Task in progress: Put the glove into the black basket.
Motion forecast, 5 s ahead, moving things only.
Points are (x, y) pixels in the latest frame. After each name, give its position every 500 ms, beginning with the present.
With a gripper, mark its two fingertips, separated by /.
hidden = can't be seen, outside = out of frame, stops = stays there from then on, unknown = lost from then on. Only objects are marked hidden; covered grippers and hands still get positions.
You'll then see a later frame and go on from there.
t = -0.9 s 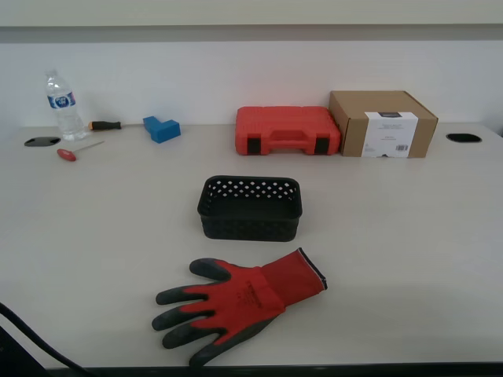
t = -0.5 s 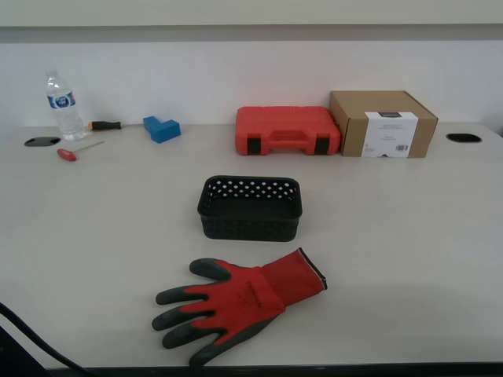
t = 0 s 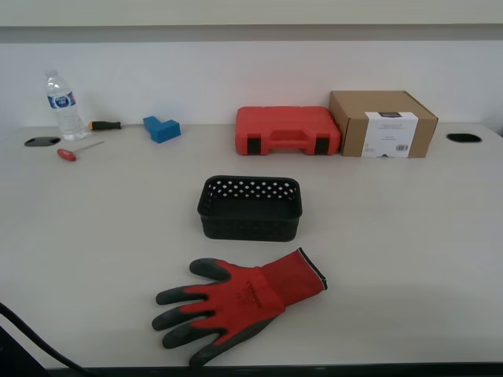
red and black work glove: (240, 302) (240, 302) (240, 302) (240, 302) (240, 302) (240, 302) (240, 302) (240, 302) (240, 302) (240, 303) (230, 266)
robot's right gripper: outside outside outside outside (355, 84)/(355, 84) (319, 177)/(319, 177) (315, 204)/(315, 204) (305, 236)/(319, 233) (296, 259)/(311, 253) (288, 285)/(297, 280) (266, 225)/(267, 225)

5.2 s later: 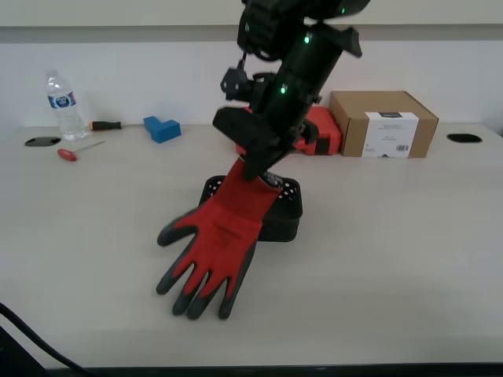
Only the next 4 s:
red and black work glove: (223, 237) (232, 162) (264, 161) (268, 189) (267, 191) (266, 187) (266, 189) stops
robot's right gripper: (237, 169)/(237, 169) (226, 94)/(227, 94) (262, 137)/(262, 137) (260, 178)/(260, 177) (251, 181)/(259, 177) (240, 170)/(259, 162) (230, 144)/(247, 133) (210, 111)/(228, 102) (209, 111)/(228, 101)

